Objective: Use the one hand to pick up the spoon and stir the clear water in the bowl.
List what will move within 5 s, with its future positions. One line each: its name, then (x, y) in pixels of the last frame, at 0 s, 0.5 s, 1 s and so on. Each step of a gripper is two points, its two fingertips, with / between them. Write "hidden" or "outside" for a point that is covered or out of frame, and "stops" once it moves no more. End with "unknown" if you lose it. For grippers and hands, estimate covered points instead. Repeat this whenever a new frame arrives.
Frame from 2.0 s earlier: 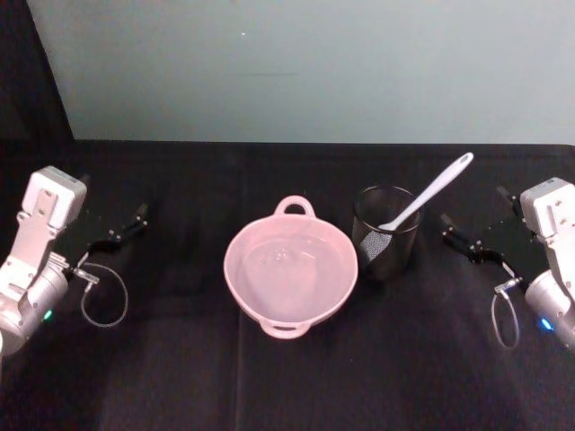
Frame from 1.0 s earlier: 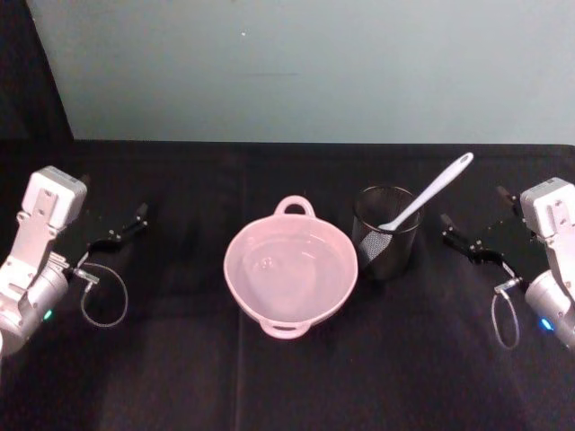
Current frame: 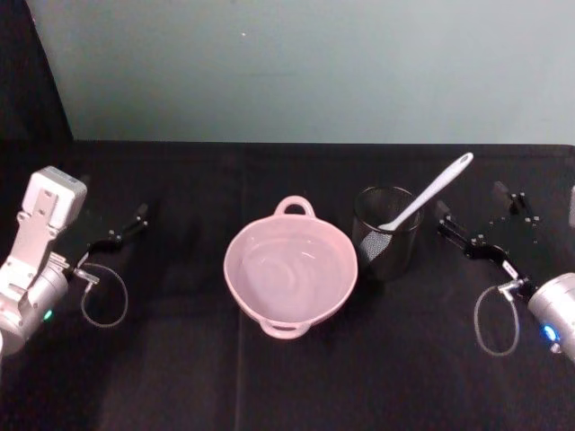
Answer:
white spatula spoon: (416, 208) (416, 208) (416, 208) (416, 208) (416, 208) (416, 208) (420, 193) (424, 174) (429, 154) (427, 124) (410, 112)
robot's right gripper: (440, 210)/(494, 189) (429, 186)/(477, 188) (426, 169)/(469, 183) (416, 164)/(458, 179) (417, 165)/(455, 179) (428, 169)/(445, 175) (435, 172)/(440, 174) (431, 150)/(437, 151) (435, 111)/(443, 109) (459, 67)/(466, 63) (411, 63)/(417, 59)

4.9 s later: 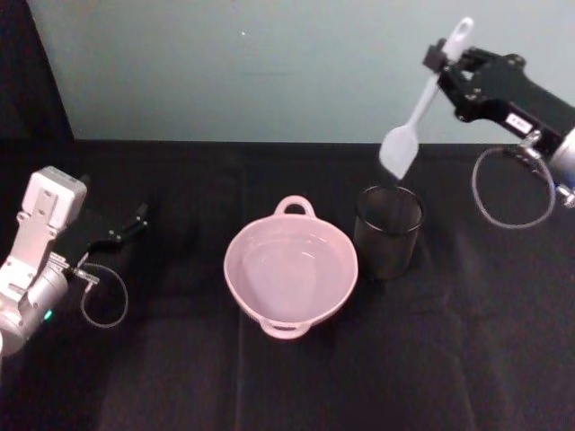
white spatula spoon: (425, 100) (352, 159) (331, 204) (312, 230) (281, 229) (283, 202) (305, 202) (299, 225) (279, 217) (294, 201) (298, 220)
robot's right gripper: (426, 57)/(432, 53) (350, 119)/(355, 113) (325, 171)/(330, 165) (304, 201)/(308, 195) (269, 199)/(273, 194) (273, 171)/(279, 166) (302, 171)/(307, 165) (289, 203)/(294, 198) (265, 188)/(270, 182) (291, 162)/(297, 157) (314, 181)/(319, 176)

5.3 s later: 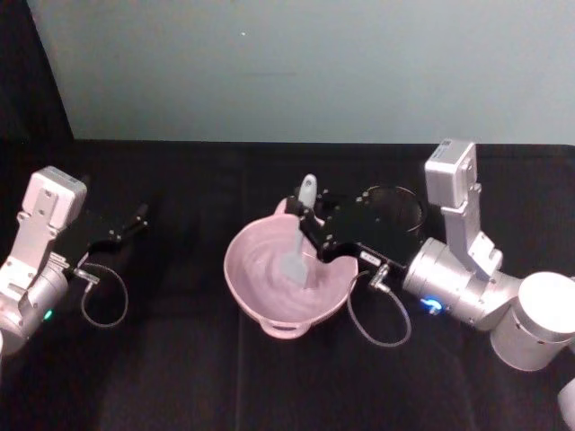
white spatula spoon: (300, 232) (275, 220) (298, 217) (322, 215) (280, 240) (270, 211) (302, 204) (305, 224) (283, 231) (288, 216) (309, 201)
robot's right gripper: (290, 202)/(296, 196) (264, 186)/(269, 181) (300, 159)/(306, 154) (313, 184)/(319, 178) (271, 208)/(276, 202) (260, 180)/(265, 175) (293, 166)/(299, 161) (301, 197)/(307, 191) (266, 210)/(271, 204) (271, 177)/(277, 172) (300, 175)/(306, 170)

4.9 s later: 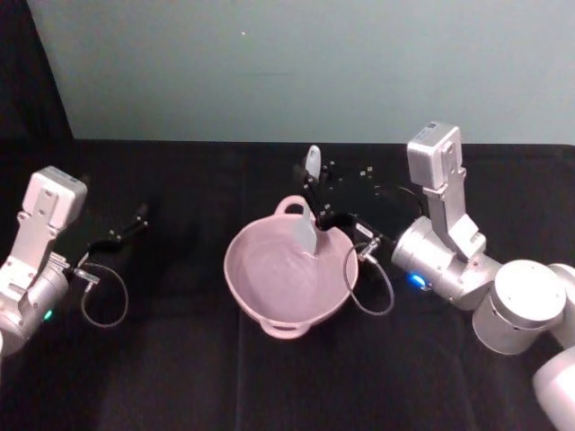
white spatula spoon: (308, 200) (311, 206) (347, 180) (383, 155) (409, 150) (427, 159) (426, 174) (422, 191) (417, 205) stops
robot's right gripper: (296, 172)/(302, 166) (303, 172)/(309, 167) (330, 147)/(337, 143) (389, 108)/(396, 107) (434, 89)/(441, 90) (449, 111)/(455, 112) (438, 144)/(444, 146) (436, 158)/(442, 160) (434, 164)/(439, 166) (432, 166)/(438, 167) (423, 161)/(444, 168)

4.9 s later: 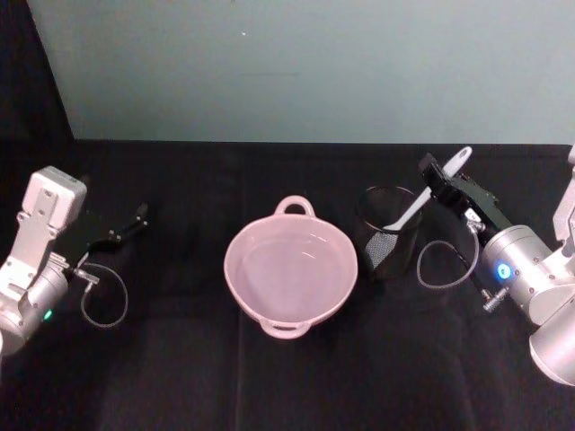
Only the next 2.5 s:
robot's right gripper: (425, 162)/(442, 167) (415, 158)/(452, 170) (424, 154)/(471, 162) (487, 188)/(548, 183) (504, 217)/(567, 210) (502, 217)/(563, 211)

